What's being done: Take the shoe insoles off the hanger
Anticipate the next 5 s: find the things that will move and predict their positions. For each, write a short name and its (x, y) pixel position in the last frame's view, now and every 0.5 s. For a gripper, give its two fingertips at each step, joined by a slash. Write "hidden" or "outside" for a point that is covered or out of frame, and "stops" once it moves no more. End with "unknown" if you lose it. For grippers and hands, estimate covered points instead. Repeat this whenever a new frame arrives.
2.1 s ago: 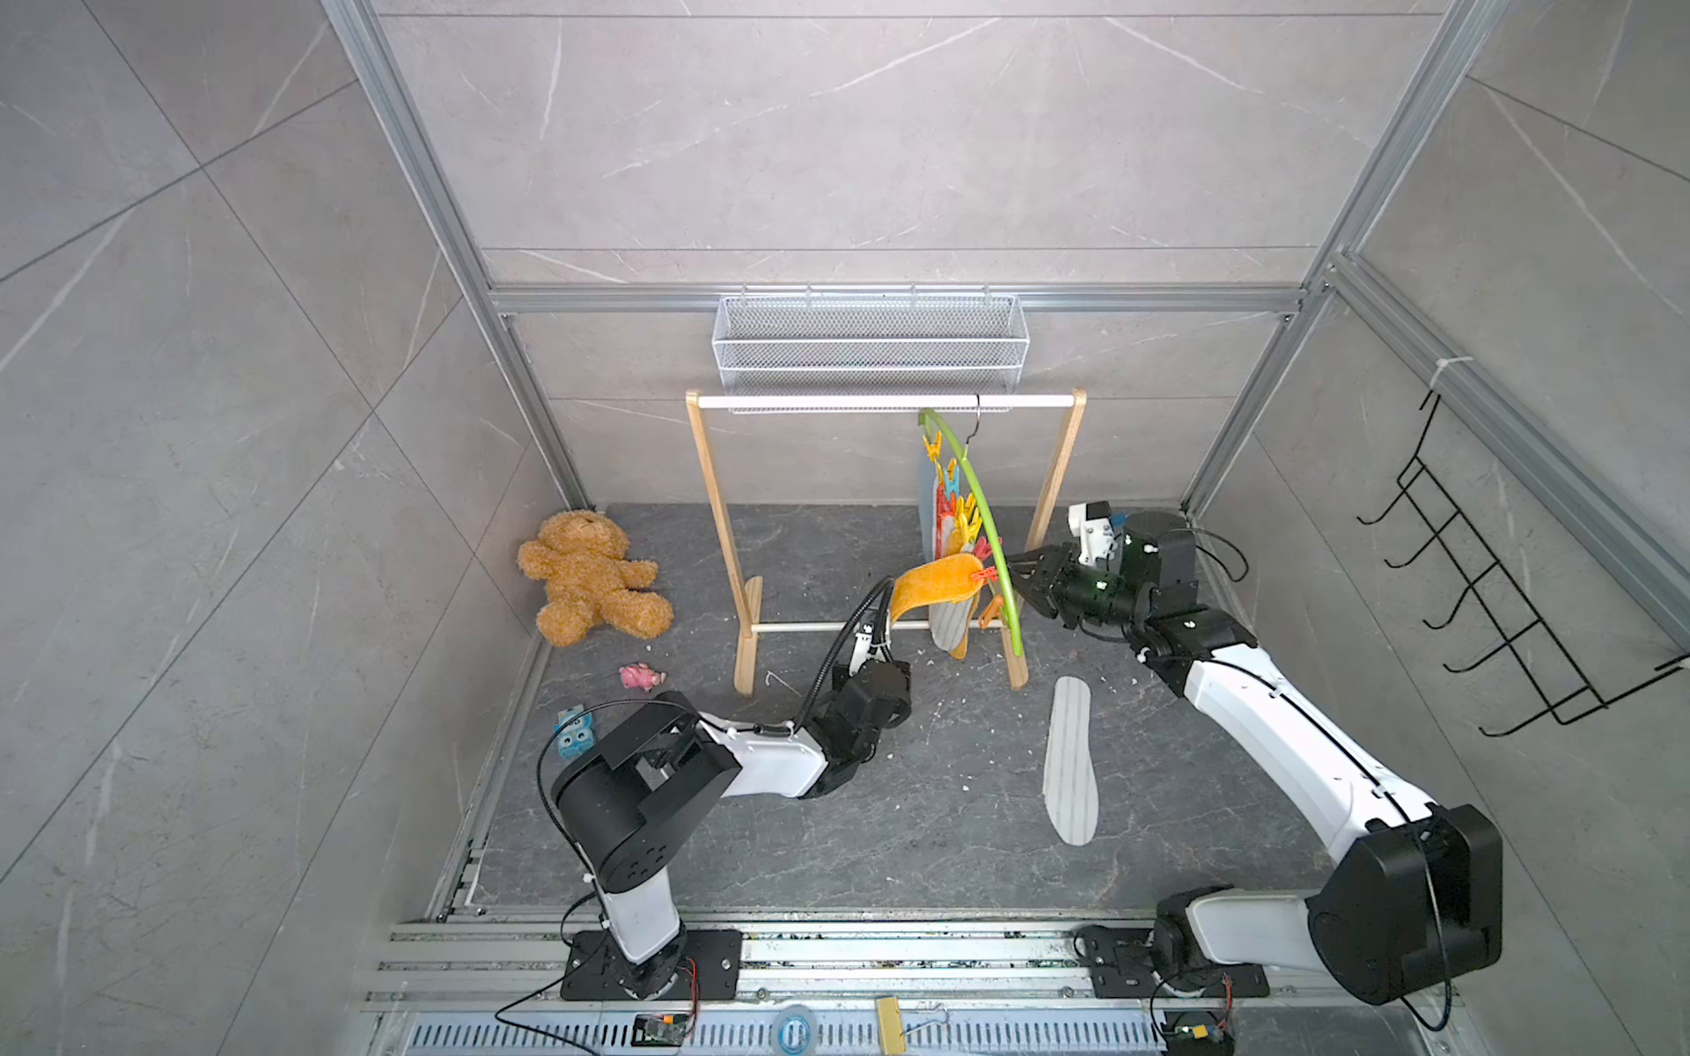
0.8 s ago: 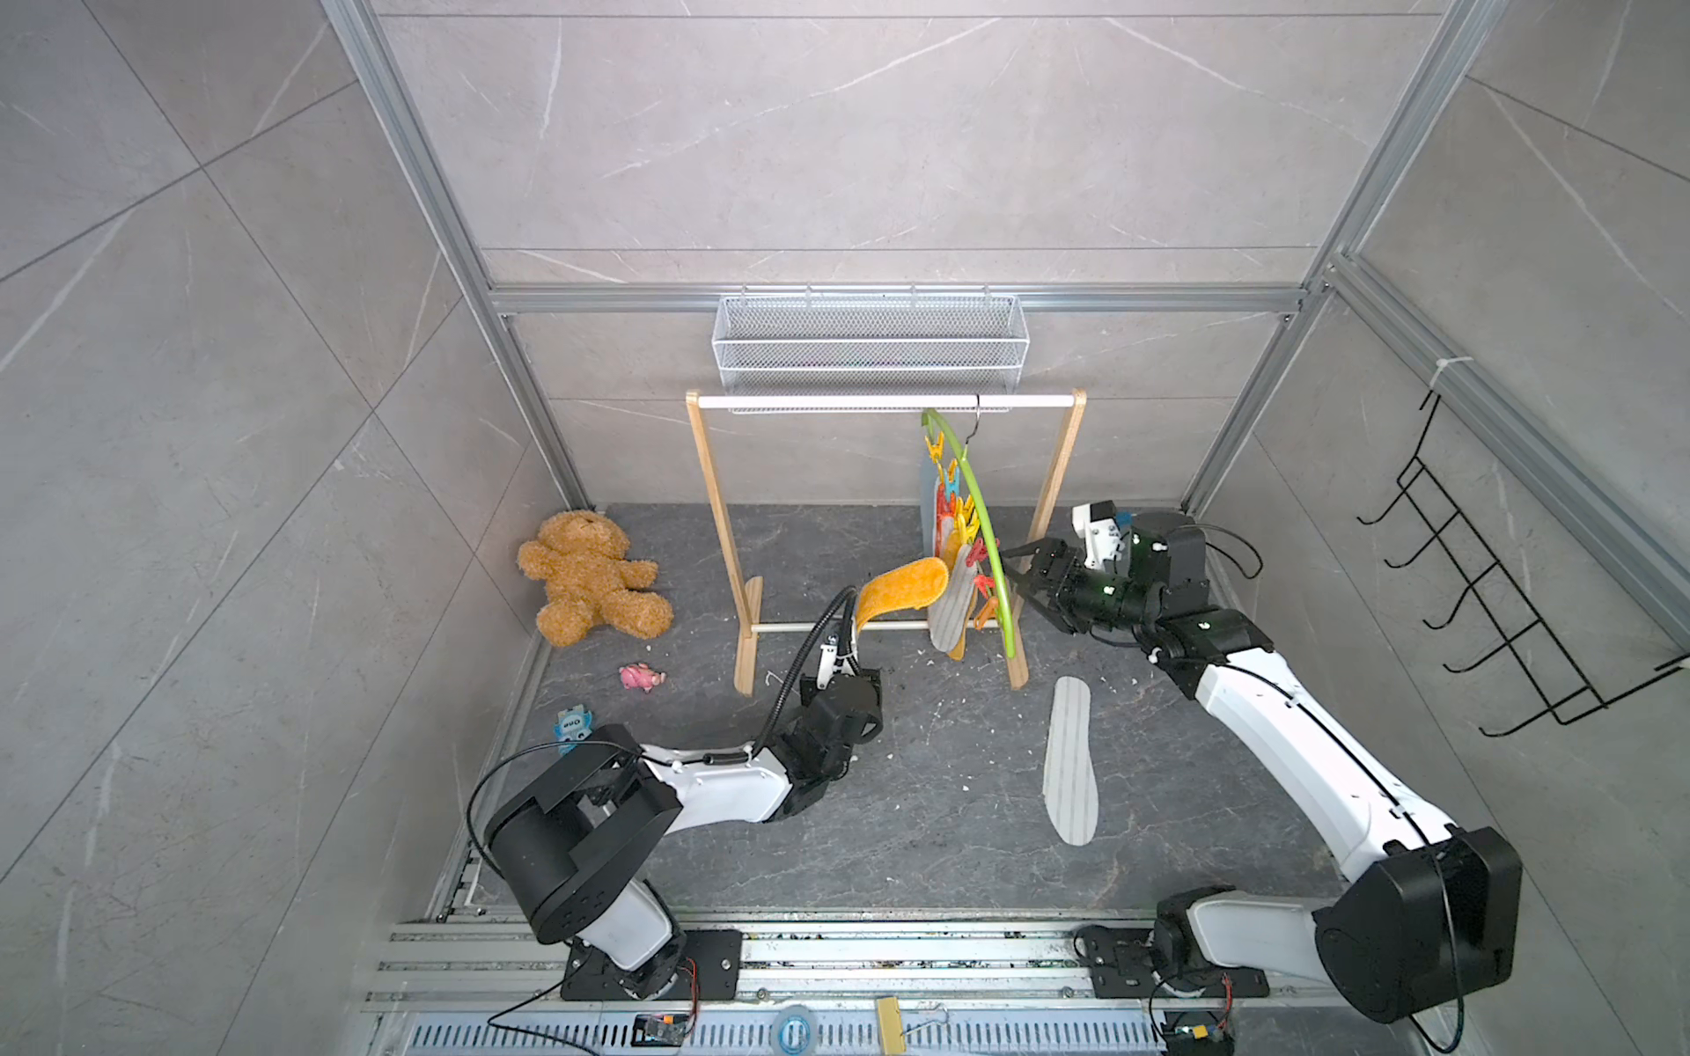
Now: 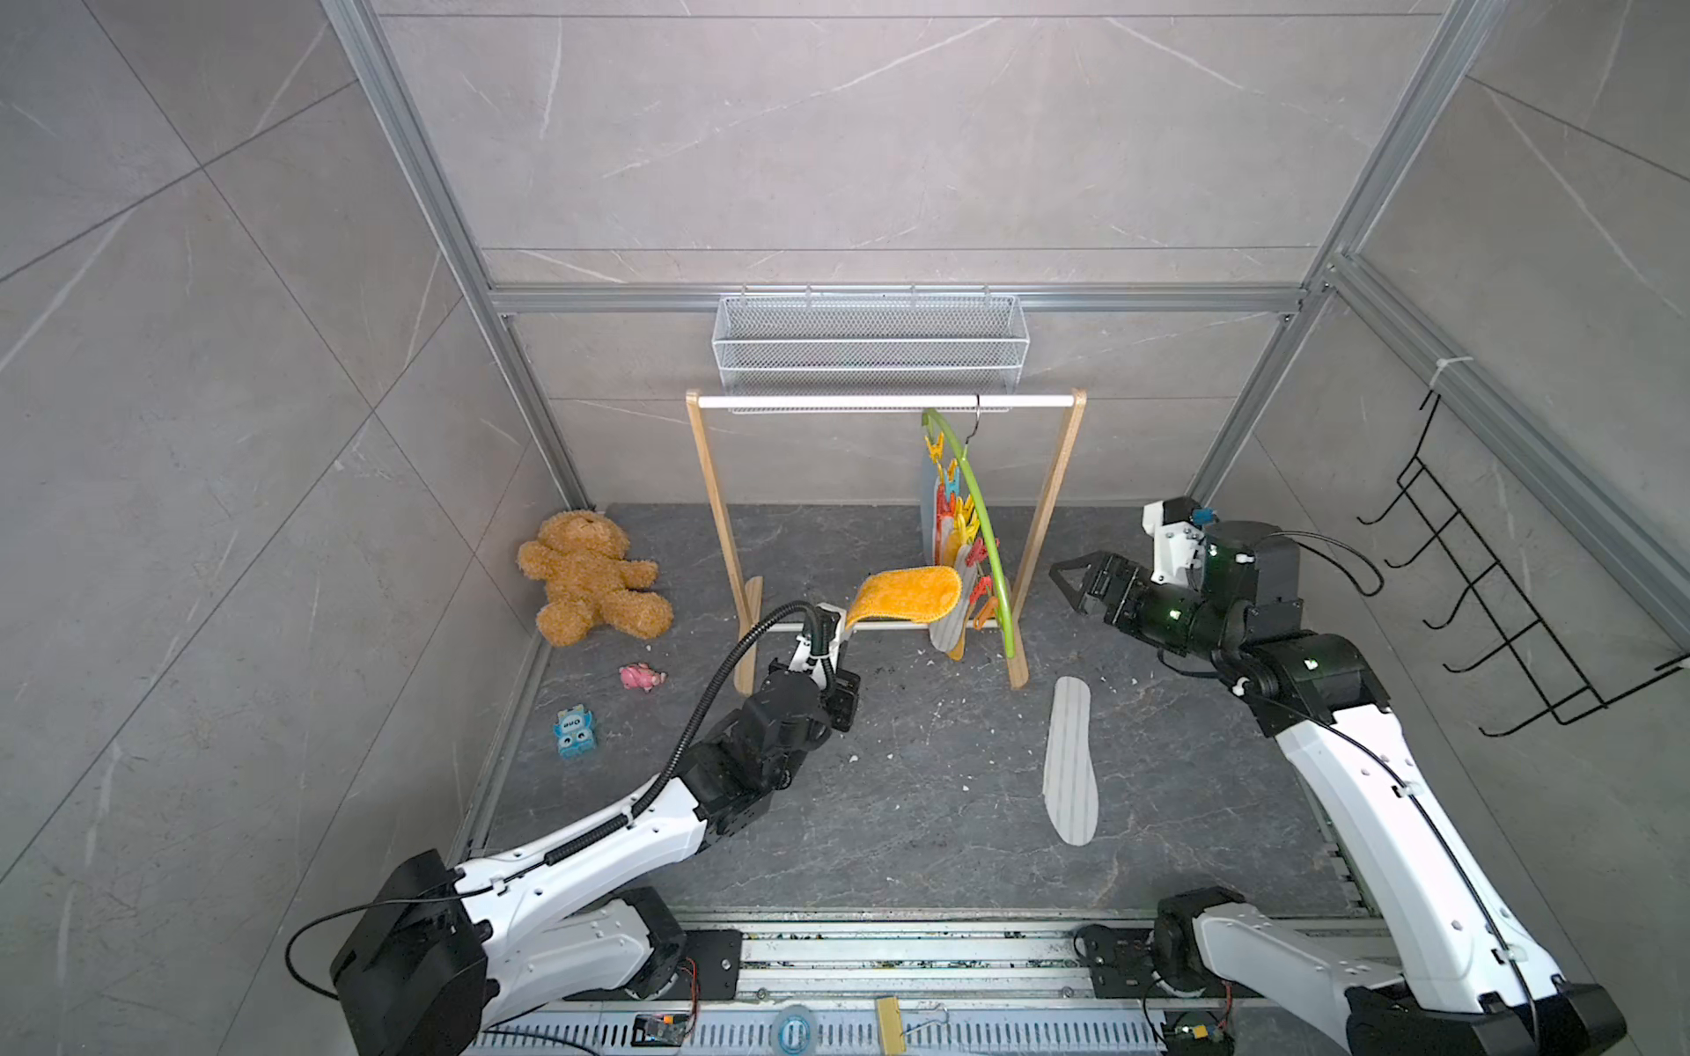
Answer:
orange insole: (906, 597) (944, 625) (983, 646) (989, 637) (996, 627) (1027, 606) (1084, 625) (1053, 706) (1024, 738) (1009, 757) (1001, 763)
robot's left gripper: (842, 644)/(844, 645) (869, 628)/(870, 629) (897, 604)/(898, 606) (910, 594)/(911, 595) (878, 550)/(932, 613) (815, 575)/(887, 618) (796, 635)/(866, 648) (801, 649)/(869, 656) stops
robot's right gripper: (1053, 570)/(1102, 593) (1028, 565)/(1052, 576) (979, 601)/(992, 604) (970, 609)/(976, 610) (973, 610)/(974, 610) (1017, 585)/(1018, 584) (1083, 588)/(1086, 588) (1051, 679)/(1054, 681) (1010, 717)/(1012, 719) (1012, 742)/(1014, 744) (1006, 757)/(1008, 759)

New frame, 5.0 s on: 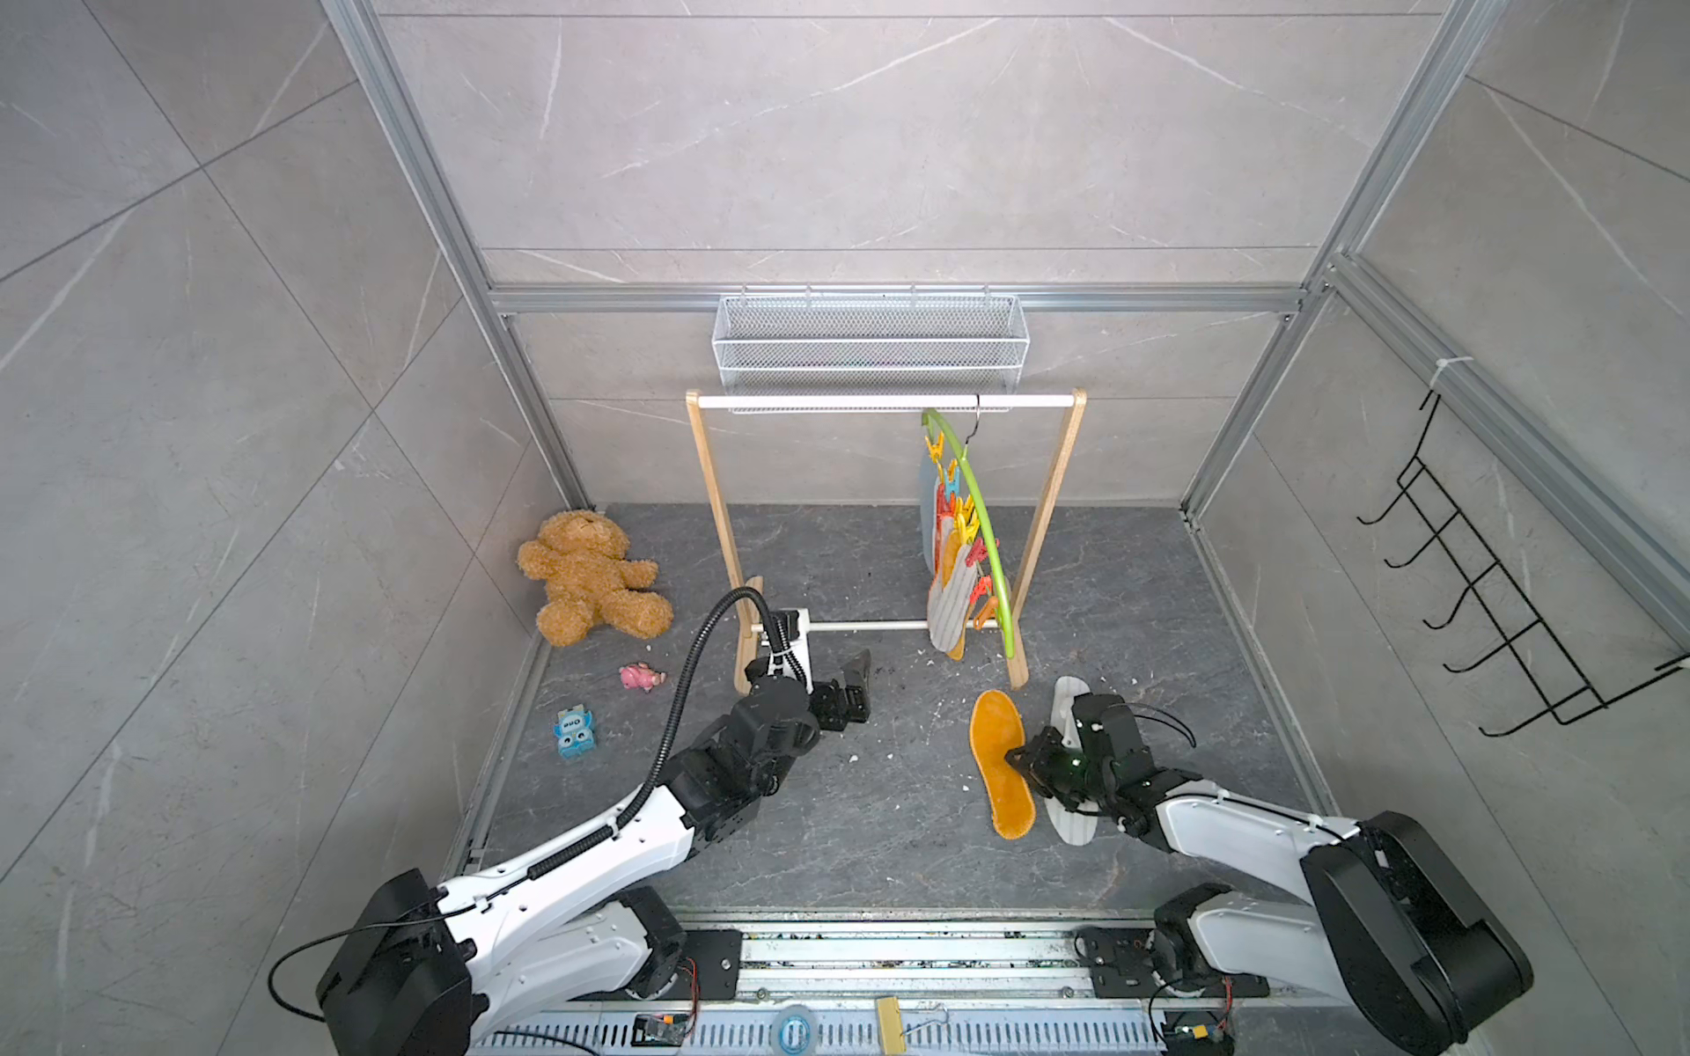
robot's left gripper: (799, 652)/(865, 654) (799, 652)/(866, 655) (799, 652)/(865, 655) (801, 656)/(866, 660) (860, 656)/(915, 673) (908, 642)/(950, 658) (918, 646)/(954, 659) (921, 644)/(959, 657) (917, 641)/(947, 649) (918, 639)/(938, 644) (912, 642)/(918, 644)
robot's right gripper: (1006, 756)/(1009, 759) (999, 754)/(1008, 764) (996, 740)/(1024, 768) (1009, 708)/(1053, 740) (1041, 658)/(1092, 682) (1053, 659)/(1108, 684) (1057, 662)/(1112, 689) (1055, 663)/(1109, 690) (1053, 666)/(1106, 692) stops

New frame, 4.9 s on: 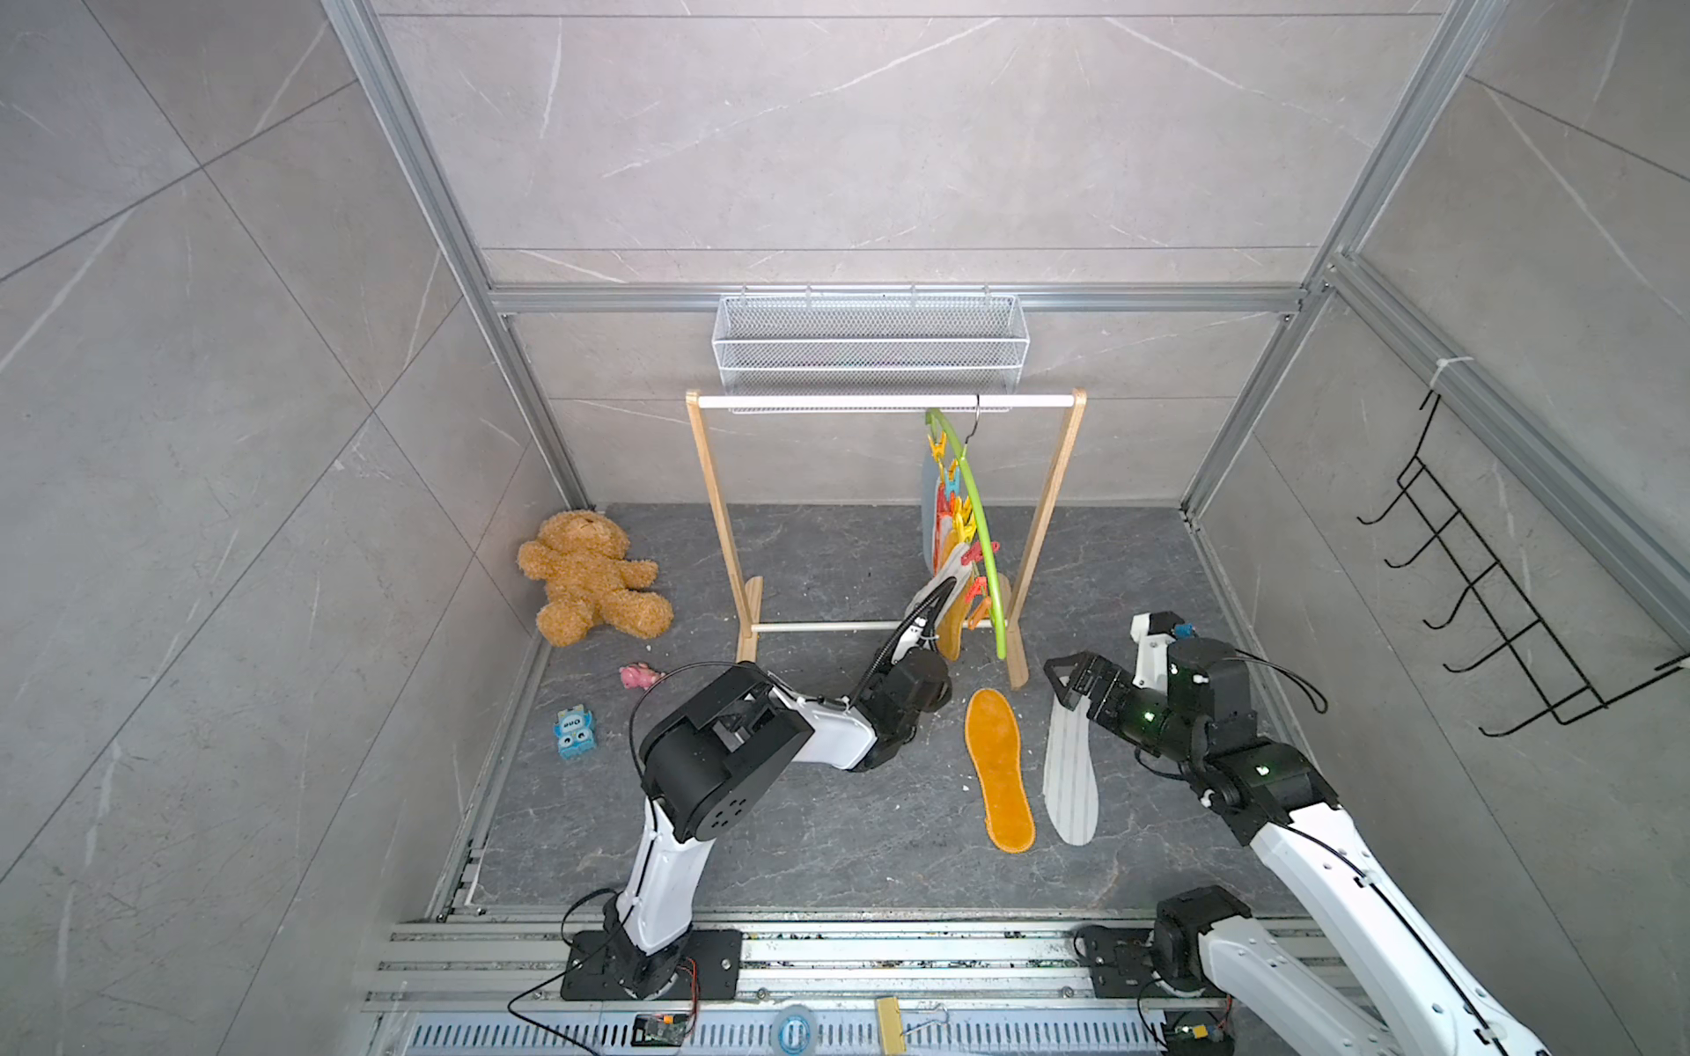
robot's left gripper: (912, 643)/(923, 646) (907, 633)/(908, 633) (902, 622)/(904, 622) (904, 627)/(905, 627) (916, 624)/(917, 624) (916, 628)/(917, 629) (915, 631)/(917, 632) (912, 634)/(914, 635) (909, 640)/(910, 641) (898, 651)/(899, 651) (887, 658)/(889, 658)
robot's right gripper: (1047, 665)/(1096, 693) (1042, 654)/(1082, 686) (1059, 601)/(1087, 636) (1042, 552)/(1050, 587) (1027, 540)/(1030, 578) (1007, 540)/(1010, 579) (1001, 532)/(1002, 560) stops

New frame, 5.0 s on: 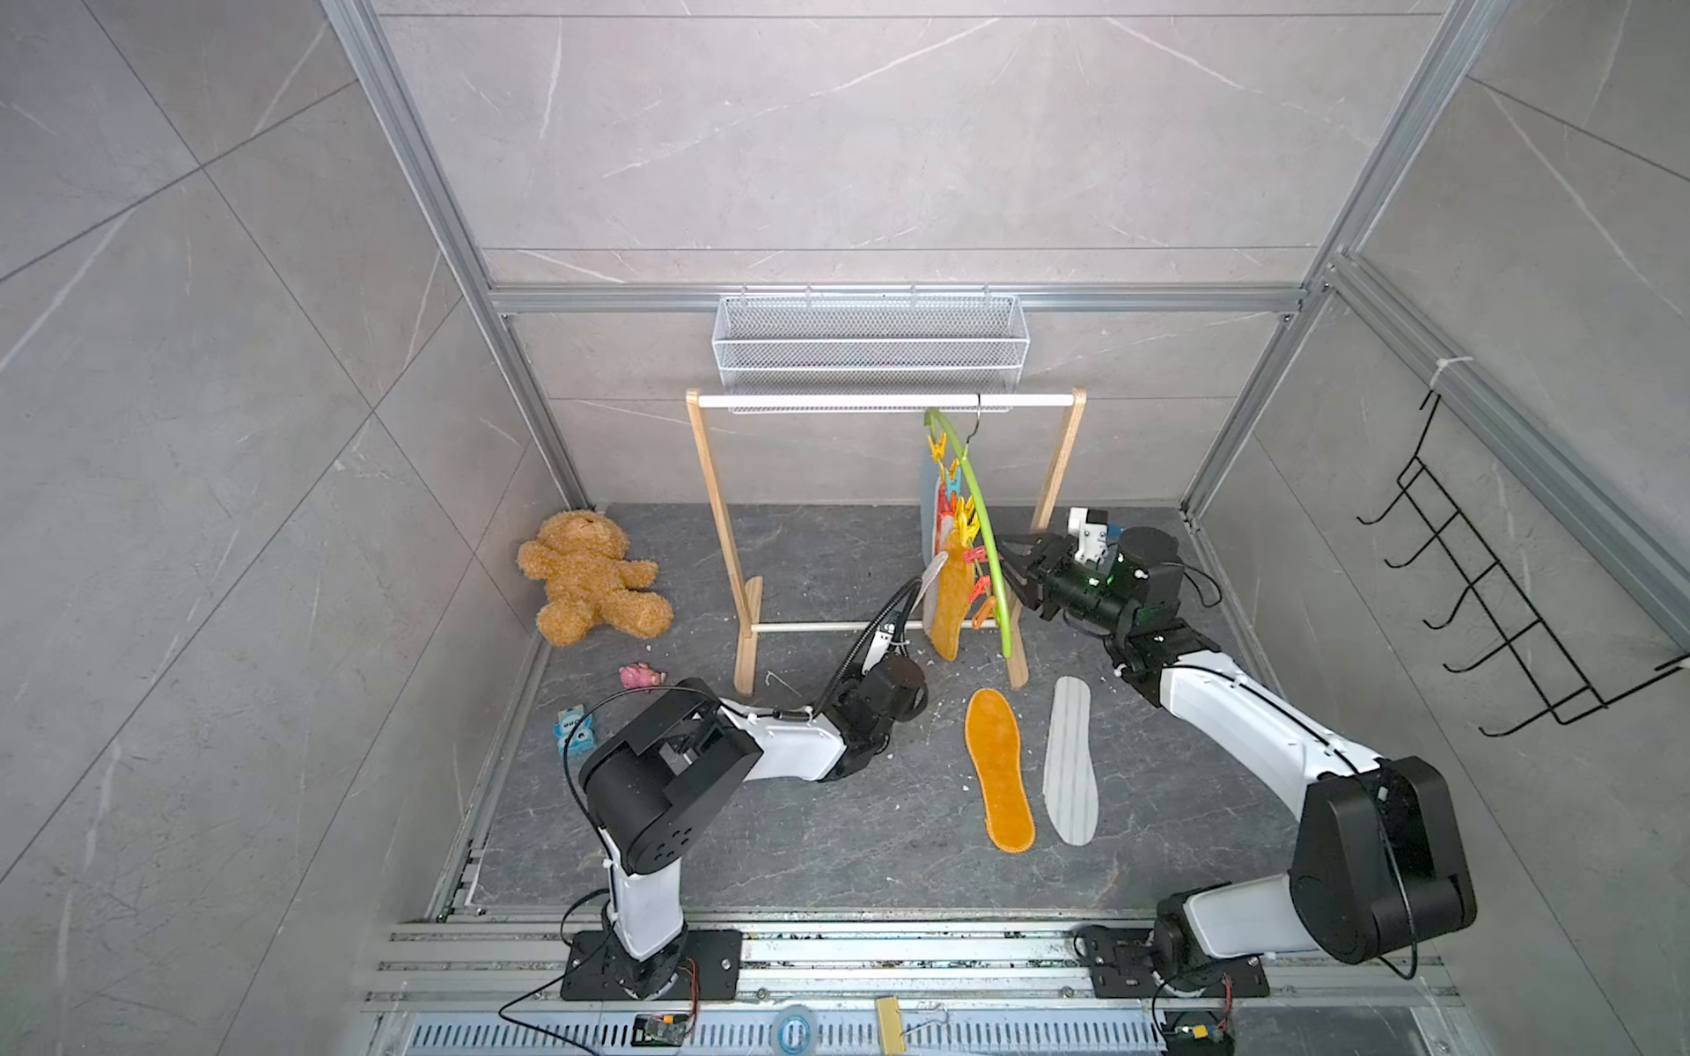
white striped insole: (927, 586) (912, 576) (908, 563) (936, 564) (958, 576) (975, 590) (980, 594) (982, 584) (971, 559) (955, 534) (928, 541)
robot's left gripper: (887, 658)/(889, 658) (879, 649)/(880, 649) (869, 626)/(870, 627) (873, 603)/(874, 604) (895, 583)/(895, 584) (906, 565)/(907, 566) (907, 560)/(908, 561) (814, 539)/(880, 576) (859, 570)/(890, 580) (913, 543)/(920, 543) (913, 532)/(914, 532)
robot's right gripper: (992, 538)/(994, 556) (1001, 533)/(1011, 574) (1035, 522)/(1054, 557) (1032, 507)/(1055, 532) (990, 529)/(1011, 543) (971, 560)/(983, 567) (974, 575)/(975, 576) (981, 572)/(982, 572) (977, 529)/(978, 530) (958, 520)/(959, 521) (933, 528)/(933, 528)

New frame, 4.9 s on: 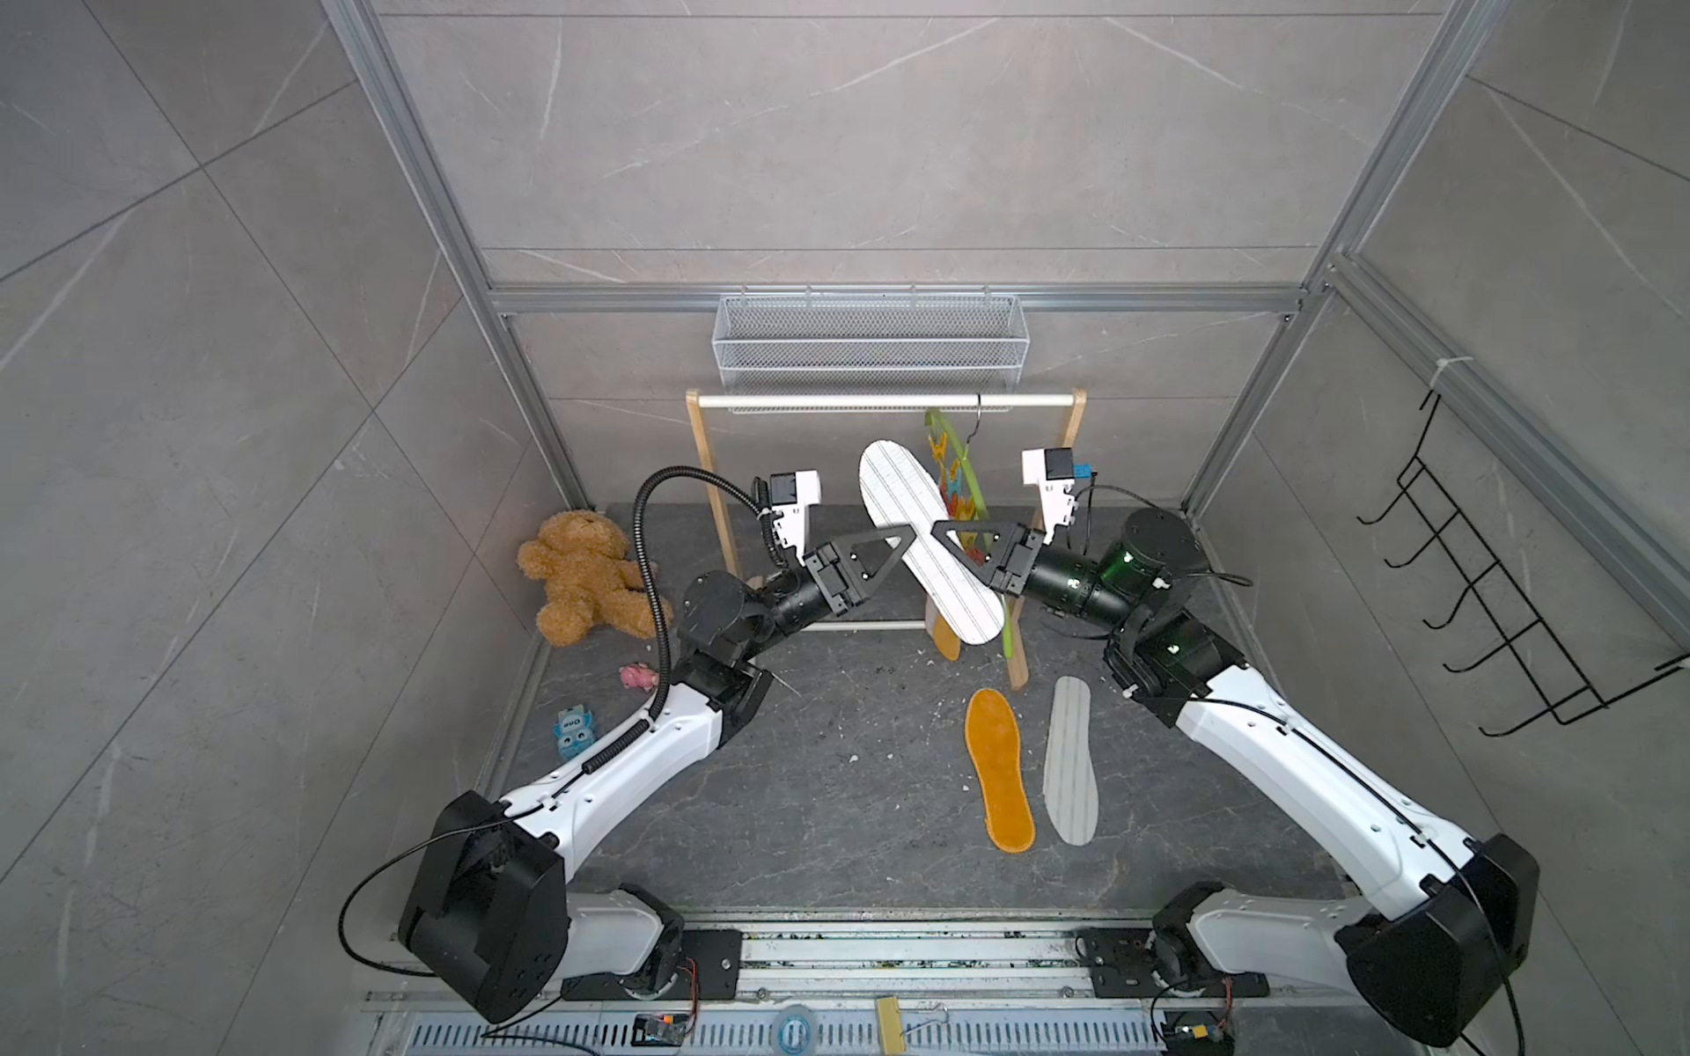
white striped insole: (929, 541) (908, 560) (896, 645) (927, 737) (938, 749) (944, 759) stops
robot's left gripper: (913, 533)/(914, 533) (888, 533)/(888, 533) (878, 635)/(879, 634) (929, 728)/(930, 727) (938, 733)/(939, 732) (934, 743)/(945, 737) (905, 748)/(928, 739) (858, 710)/(888, 707) (775, 647)/(845, 650) (799, 636)/(859, 644) (889, 650)/(937, 665)
robot's right gripper: (934, 528)/(934, 528) (942, 541)/(957, 544) (1006, 561)/(1054, 555) (1054, 575)/(1118, 575) (1054, 589)/(1120, 591) (1059, 593)/(1126, 597) (1059, 597)/(1124, 603) (1062, 596)/(1118, 613) (1054, 602)/(1106, 625) (1053, 607)/(1104, 636) (1058, 633)/(1108, 666)

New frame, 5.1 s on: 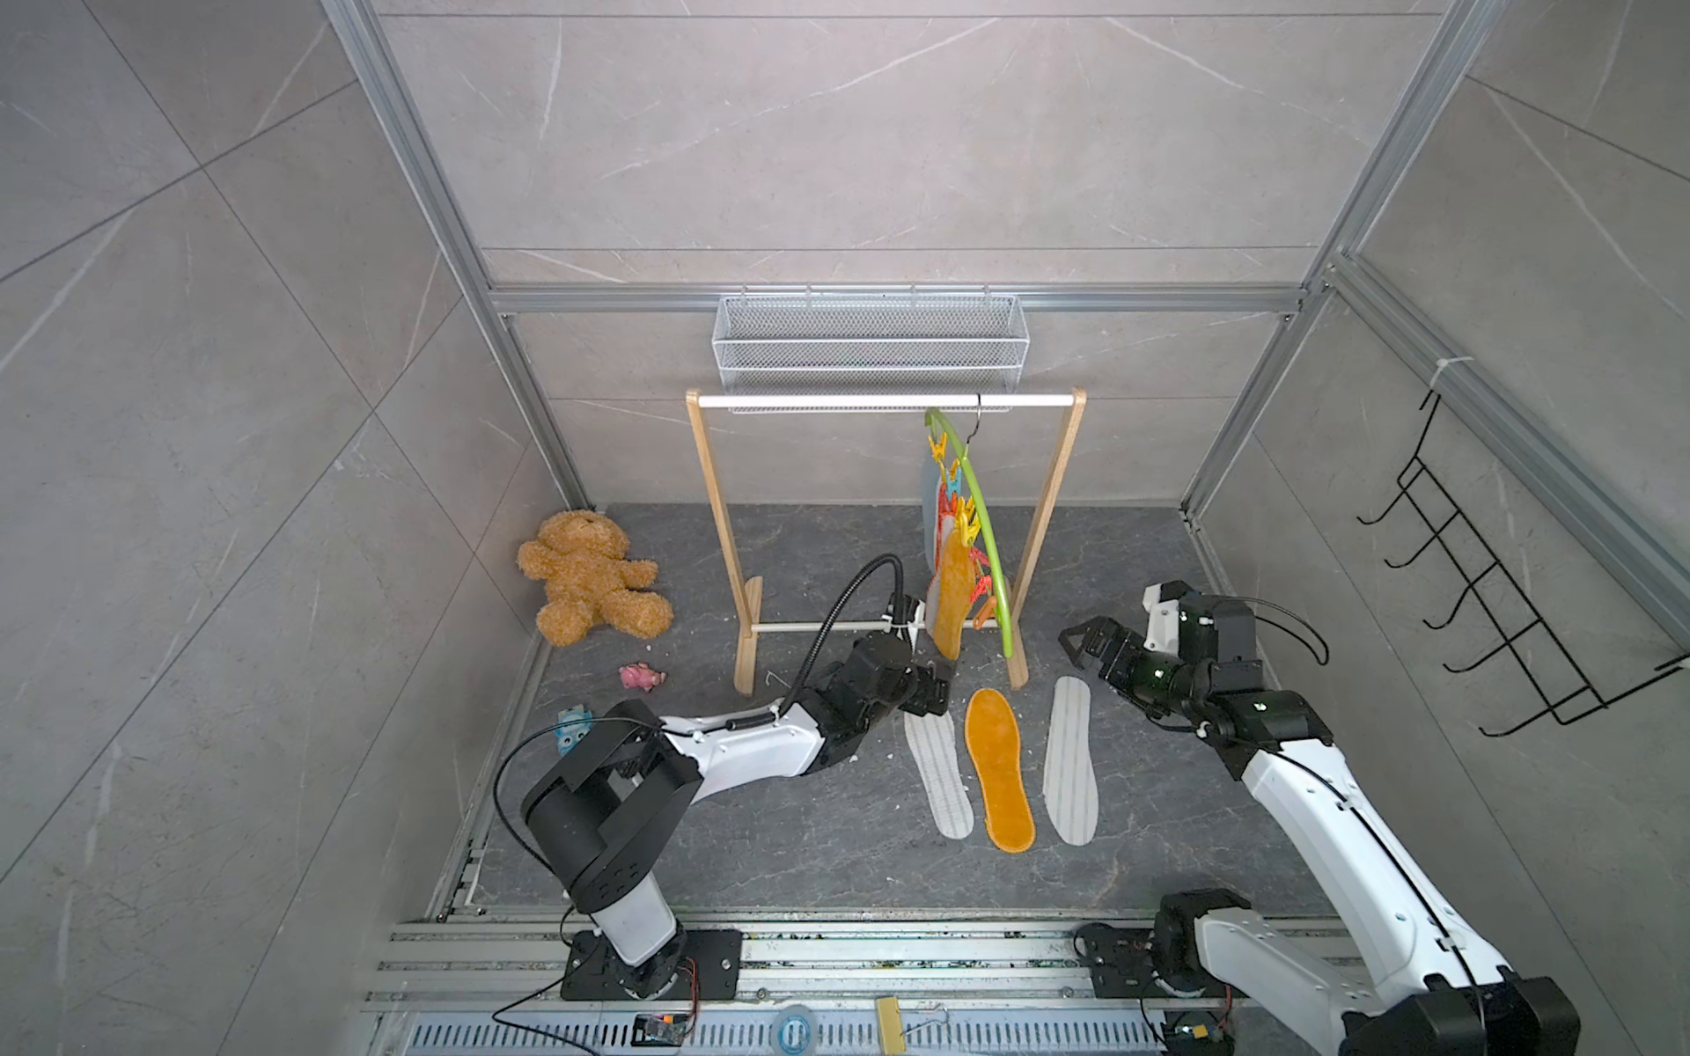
orange insole: (951, 594) (951, 594) (956, 591) (958, 589) (952, 584) (944, 579) (936, 570) (927, 561) (918, 551) stops
robot's left gripper: (896, 648)/(952, 665) (912, 644)/(962, 658) (920, 646)/(971, 657) (918, 646)/(964, 653) (925, 645)/(952, 649) (909, 658)/(923, 660) (901, 644)/(903, 644) (882, 623)/(883, 623) (865, 609)/(866, 609) stops
robot's right gripper: (1062, 635)/(1111, 669) (1074, 639)/(1120, 675) (1070, 642)/(1113, 679) (1069, 640)/(1109, 677) (1067, 636)/(1104, 674) (1065, 635)/(1101, 674) (1064, 628)/(1095, 668) (1063, 592)/(1077, 635) (1052, 545)/(1058, 584) (996, 521)/(1006, 552) (990, 518)/(1000, 544)

